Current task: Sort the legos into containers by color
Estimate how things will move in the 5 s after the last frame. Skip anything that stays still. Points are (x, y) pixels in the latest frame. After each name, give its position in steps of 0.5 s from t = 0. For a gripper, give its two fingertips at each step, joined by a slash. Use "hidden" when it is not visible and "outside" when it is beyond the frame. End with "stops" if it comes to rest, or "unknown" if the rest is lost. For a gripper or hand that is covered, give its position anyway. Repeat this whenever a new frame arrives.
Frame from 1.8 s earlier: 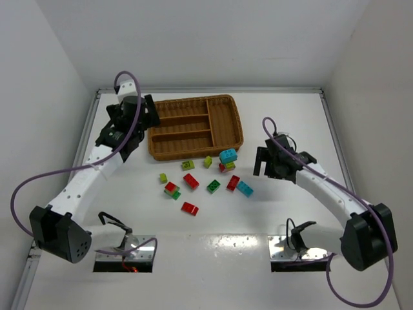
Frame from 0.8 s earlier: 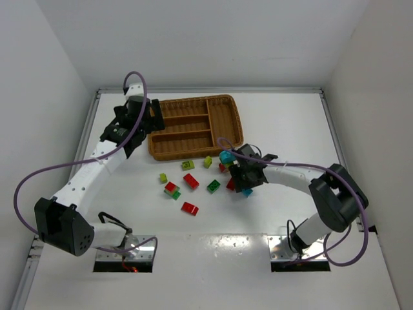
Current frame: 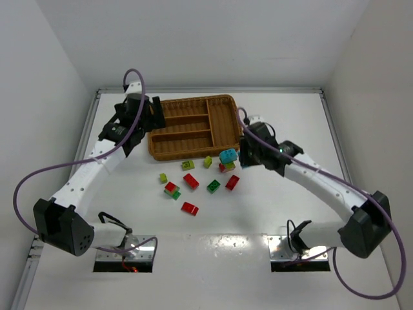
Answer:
blue rectangular brick: (245, 161) (224, 125) (221, 131) stops
long lime brick: (228, 165) (228, 165) (228, 165) (228, 165) (228, 165) (228, 165) (233, 162) (237, 161) stops
rounded red brick: (223, 167) (223, 167) (223, 167) (223, 167) (223, 167) (223, 167) (228, 167) (235, 168) stops
robot's left gripper: (136, 122)/(160, 118) (140, 128)/(163, 123) (145, 130)/(167, 126) (158, 136)/(180, 135) (159, 138)/(180, 137) (158, 138)/(180, 138) (159, 140)/(181, 139) stops
robot's right gripper: (241, 159)/(249, 158) (219, 121)/(231, 121) (230, 129)/(248, 129) (223, 157)/(244, 154) (223, 149)/(245, 153) (221, 149)/(238, 157) (228, 152)/(235, 156) (233, 153)/(245, 156) (236, 157)/(244, 158) stops

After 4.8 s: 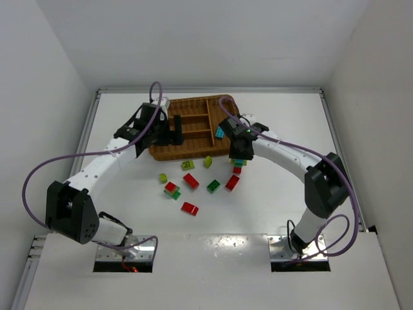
rounded blue printed brick: hidden hidden hidden (219, 149) (218, 148) (222, 149) (233, 145) (233, 134) (226, 134) (218, 137) (218, 137)
flat green plate: hidden hidden hidden (214, 152) (211, 151) (216, 152) (229, 149) (231, 138) (222, 138) (212, 141) (206, 143)
long lime brick: (239, 162) (238, 161) (233, 160) (211, 156) (204, 169) (201, 193) (201, 204) stops
small blue brick: (238, 163) (237, 162) (232, 161) (208, 158) (202, 159) hidden (202, 207) stops
rounded red brick: (237, 170) (236, 169) (230, 168) (204, 161) (198, 172) (201, 197) (204, 216) stops
dark green brick: (214, 187) (214, 187) (214, 187) (214, 187) (218, 182) (225, 174) (227, 170) stops
red brick with green base: (191, 181) (191, 181) (191, 181) (191, 181) (191, 181) (189, 179) (185, 175) stops
red rectangular brick: (190, 209) (190, 209) (190, 209) (190, 209) (190, 209) (187, 212) (183, 216) stops
robot's left gripper: (162, 139)/(183, 139) (163, 140)/(184, 140) (164, 141)/(185, 141) (183, 141)/(197, 145) (185, 150)/(193, 153) (186, 147)/(193, 147) (158, 139)/(175, 133) (139, 142)/(160, 135) (179, 138)/(191, 138) (203, 142)/(206, 146) (213, 146)/(214, 148)
robot's right gripper: (237, 156)/(244, 157) (236, 156)/(243, 157) (233, 155)/(240, 156) (219, 146)/(224, 146) (216, 147)/(219, 147) (216, 147)/(219, 149) (234, 148)/(240, 150) (227, 123)/(233, 124) (224, 133)/(228, 134) (218, 139)/(220, 139) (215, 142)/(216, 142)

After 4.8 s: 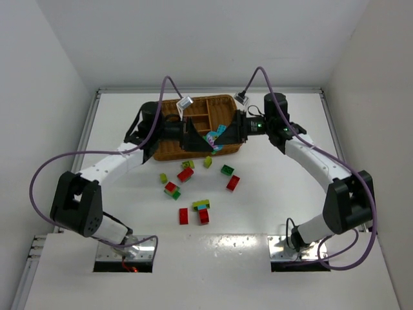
rounded blue printed brick: (215, 141) (222, 132) (229, 122) (229, 127) (229, 134) hidden (229, 134) hidden hidden (229, 134) (229, 134)
flat green plate: (209, 145) (203, 140) (196, 136) (183, 141) (170, 146) stops
dark green brick: (227, 170) (227, 170) (227, 170) (227, 170) (227, 170) (227, 170) hidden hidden (195, 142) stops
robot's left gripper: (211, 145)/(213, 149) (212, 146)/(213, 146) (197, 137)/(198, 138) (173, 135)/(180, 133) (161, 144)/(179, 141) (151, 136)/(171, 133) (149, 141)/(169, 137) (138, 147)/(158, 143) (136, 158)/(157, 153) stops
robot's right gripper: (215, 142)/(216, 142) (216, 142)/(217, 142) (228, 125)/(231, 127) (226, 126)/(232, 128) (222, 122)/(240, 125) (220, 174)/(239, 167) (223, 172)/(232, 168) (218, 162)/(224, 159) (194, 140)/(200, 137) (203, 155)/(220, 148) (204, 168)/(219, 162)

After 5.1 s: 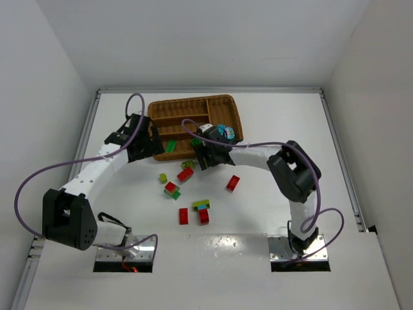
small lime brick: (208, 161) hidden hidden (194, 127) stops
small lime brick: (163, 178) (163, 178) (163, 178) (163, 178) (163, 178) hidden hidden hidden (178, 123) (180, 127) (181, 127)
robot's left gripper: (140, 157)/(160, 151) (140, 157)/(160, 151) (135, 151)/(156, 146) (134, 150)/(155, 144) (147, 172)/(165, 166) (158, 181)/(167, 176) (160, 164)/(165, 162) (169, 117)/(173, 115) (170, 122)/(185, 117) (129, 112)/(146, 102) (114, 130)/(131, 119)
robot's right gripper: (202, 165)/(215, 159) (202, 161)/(209, 158) (194, 127)/(201, 125) (186, 120)/(194, 118) (194, 128)/(211, 125) (210, 129)/(229, 127) (215, 131)/(234, 128) (220, 149)/(239, 146) (217, 156)/(235, 152) (181, 171)/(199, 163) (177, 170)/(195, 162)

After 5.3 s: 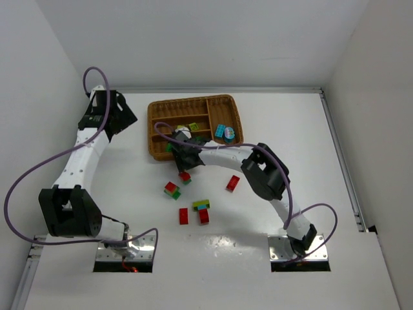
red rectangular brick: (233, 183) (233, 183) (233, 183) (233, 183) (233, 183) (231, 180) (228, 175) hidden hidden hidden (198, 112)
robot's left gripper: (114, 130)/(131, 119) (116, 131)/(132, 120) (119, 135)/(137, 124) (120, 139)/(138, 128) (126, 143)/(144, 133) (131, 147)/(150, 138) (130, 147)/(148, 138) (129, 147)/(148, 138) (132, 150)/(151, 141) (133, 151)/(152, 143) (160, 179)/(177, 176)
robot's right gripper: (182, 168)/(193, 164) (185, 163)/(195, 159) (186, 133)/(196, 131) (183, 121)/(201, 118) (222, 156)/(242, 158) (225, 180)/(240, 183) (219, 161)/(226, 162) (191, 106)/(198, 106) (189, 95)/(195, 95) (191, 97)/(206, 99) (205, 158)/(222, 156)

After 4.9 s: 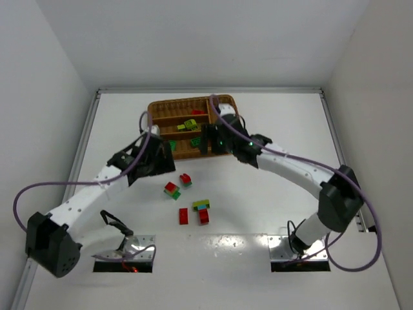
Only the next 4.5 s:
long lime brick: (201, 204) (201, 204) hidden hidden (208, 166) (209, 164) (208, 163) (207, 159) (192, 139) (161, 132)
small blue brick: (202, 207) hidden hidden hidden (210, 172) (211, 170) (210, 170) (209, 166) (195, 143) (165, 136)
rounded red brick: (204, 216) (204, 216) (208, 214) (212, 208) (212, 181) (214, 178) (213, 178) (212, 175) (217, 165) hidden
robot's left gripper: (156, 170)/(174, 167) (152, 192)/(172, 186) (149, 184)/(169, 178) (147, 176)/(167, 170) (169, 150)/(185, 141) (200, 161)/(211, 153) (210, 167)/(214, 163) (209, 163)/(212, 161) (194, 141)/(198, 137) (160, 134)/(166, 131)
robot's right gripper: (200, 145)/(218, 144) (203, 211)/(220, 200) (198, 219)/(208, 211) (211, 210)/(218, 206) (211, 182)/(218, 177) (212, 181)/(219, 176) (212, 180)/(219, 176) (213, 177)/(219, 173) (218, 167)/(225, 163) (209, 126)/(216, 125)

